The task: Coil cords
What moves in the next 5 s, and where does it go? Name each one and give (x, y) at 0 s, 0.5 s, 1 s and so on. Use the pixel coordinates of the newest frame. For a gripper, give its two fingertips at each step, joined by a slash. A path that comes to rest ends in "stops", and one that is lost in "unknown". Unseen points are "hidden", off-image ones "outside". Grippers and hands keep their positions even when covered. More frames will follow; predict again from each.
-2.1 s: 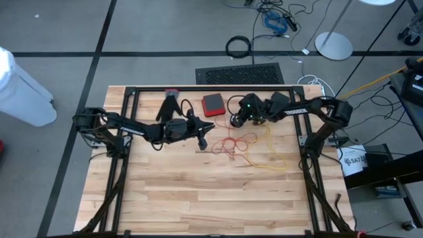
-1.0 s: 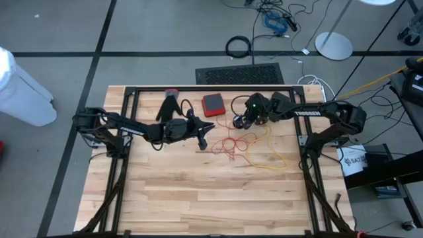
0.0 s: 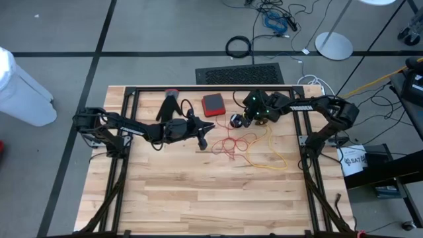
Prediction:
black wire spool: (236, 121) (233, 120) (231, 121) (229, 123) (227, 126) stops
robot's right gripper: (240, 117)/(243, 114) (235, 118)/(238, 115) (234, 119)/(237, 115) (232, 120)/(235, 116) (231, 122)/(234, 118) (229, 124)/(233, 118) (228, 122)/(232, 117) (229, 125)/(233, 119) stops

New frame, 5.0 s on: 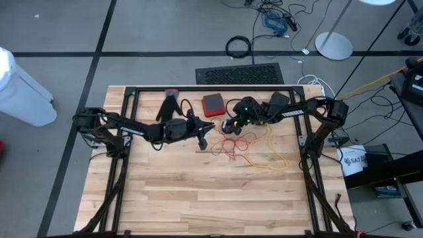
black wire spool: (228, 127) (227, 128) (226, 129) (226, 129) (226, 128) (226, 127) (227, 124) (231, 124) (233, 132) (231, 143) (229, 151)
thin red wire: (231, 143) (230, 143) (229, 143) (229, 143) (228, 143) (228, 143) (227, 141) (228, 141) (229, 145) (228, 152) (227, 157)
robot's left gripper: (214, 124)/(215, 126) (214, 124)/(215, 127) (210, 127)/(211, 130) (211, 122)/(212, 124) (213, 127)/(214, 129) (213, 127)/(214, 129) (214, 126)/(214, 129) (216, 124)/(216, 126) (216, 123)/(217, 126) (217, 122)/(217, 125) (219, 133)/(219, 140)
robot's right gripper: (230, 122)/(231, 121) (230, 123)/(230, 123) (233, 125)/(233, 123) (229, 134)/(229, 127) (225, 135)/(226, 129) (226, 132)/(226, 128) (226, 124)/(226, 124) (231, 122)/(231, 122) (238, 129)/(238, 129) (238, 144)/(238, 144) (235, 150)/(235, 150)

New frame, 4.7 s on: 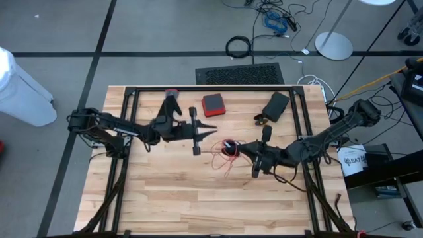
black wire spool: (230, 147) (228, 154) (225, 155) (222, 155) (229, 148) (229, 150) (227, 152) (224, 151) (222, 150) stops
robot's left gripper: (217, 128)/(217, 131) (219, 138)/(219, 145) (220, 144)/(219, 151) (220, 143)/(219, 150) (220, 143)/(219, 151) (220, 141)/(220, 148) (220, 142)/(219, 150) (220, 142)/(219, 149) (221, 141)/(220, 148) (220, 142)/(220, 145) (220, 144)/(220, 144)
robot's right gripper: (237, 147)/(237, 147) (235, 151)/(235, 151) (233, 151)/(233, 151) (227, 149)/(227, 149) (235, 145)/(235, 145) (236, 149)/(236, 149) (234, 148)/(234, 148) (230, 147)/(230, 147) stops

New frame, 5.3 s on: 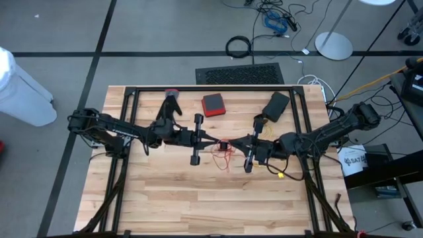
black wire spool: (223, 146) (224, 140) (224, 133) (224, 128) (223, 126) (223, 124) (224, 126) (224, 129) (223, 130) (223, 137) (221, 142)
thin red wire: (223, 153) (224, 150) (225, 146) (226, 143) (226, 143) (226, 142) (226, 143) (226, 144) (226, 145) (226, 147) (225, 149)
robot's left gripper: (220, 143)/(220, 143) (221, 138)/(221, 138) (222, 128)/(222, 128) (221, 122)/(221, 122) (220, 117)/(220, 117) (220, 120)/(220, 120) (222, 124)/(222, 124) (221, 126)/(221, 126) (221, 127)/(221, 127) (221, 130)/(221, 130) (221, 139)/(221, 139)
robot's right gripper: (229, 141)/(229, 140) (233, 133)/(234, 131) (237, 132)/(237, 130) (237, 128)/(238, 126) (239, 120)/(241, 119) (239, 120)/(241, 119) (239, 120)/(241, 119) (239, 120)/(241, 119) (239, 120)/(240, 119) (239, 121)/(240, 120) (237, 143)/(237, 141)

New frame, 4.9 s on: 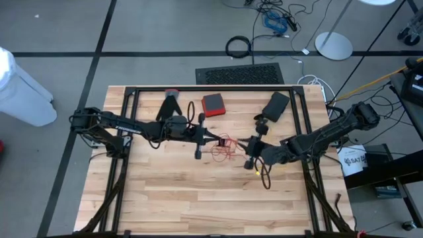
black wire spool: (221, 142) (221, 143) (221, 145) (220, 136) (216, 125) (211, 113) (206, 102) (201, 102) (199, 104) stops
thin red wire: (225, 149) (224, 149) (223, 150) (224, 147) (226, 147) (228, 147) (230, 147) (234, 147) (238, 146) (239, 144) (234, 143)
robot's left gripper: (221, 139)/(221, 139) (221, 140)/(221, 140) (220, 141)/(220, 141) (219, 134)/(219, 134) (216, 119)/(216, 119) (213, 108)/(213, 108) (202, 96)/(202, 96) (197, 99)/(197, 99) (196, 101)/(196, 101) stops
robot's right gripper: (237, 141)/(237, 140) (232, 149)/(234, 142) (228, 141)/(229, 137) (231, 142)/(231, 142) (230, 155)/(230, 155) (233, 170)/(233, 170) (241, 166)/(241, 166) (255, 153)/(255, 153) (266, 145)/(266, 145) (266, 145)/(266, 144) (257, 160)/(259, 152)

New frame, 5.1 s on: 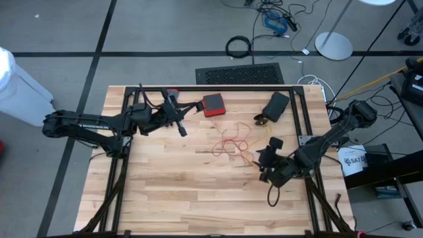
black wire spool: (200, 106) (204, 111) (210, 112) (211, 114) (211, 114) (214, 114) (216, 115) stops
robot's left gripper: (197, 103)/(197, 103) (201, 108)/(201, 108) (208, 109)/(208, 109) (209, 110)/(209, 110) (209, 110)/(209, 110) (213, 112)/(213, 112) stops
robot's right gripper: (253, 161)/(256, 152) (237, 151)/(240, 144) (227, 140)/(229, 134) (224, 134)/(226, 130) (222, 136)/(222, 136) (216, 137)/(216, 137) (211, 142)/(211, 142) (222, 139)/(225, 134) (224, 137)/(227, 132) (222, 136)/(225, 132) (223, 139)/(224, 137)

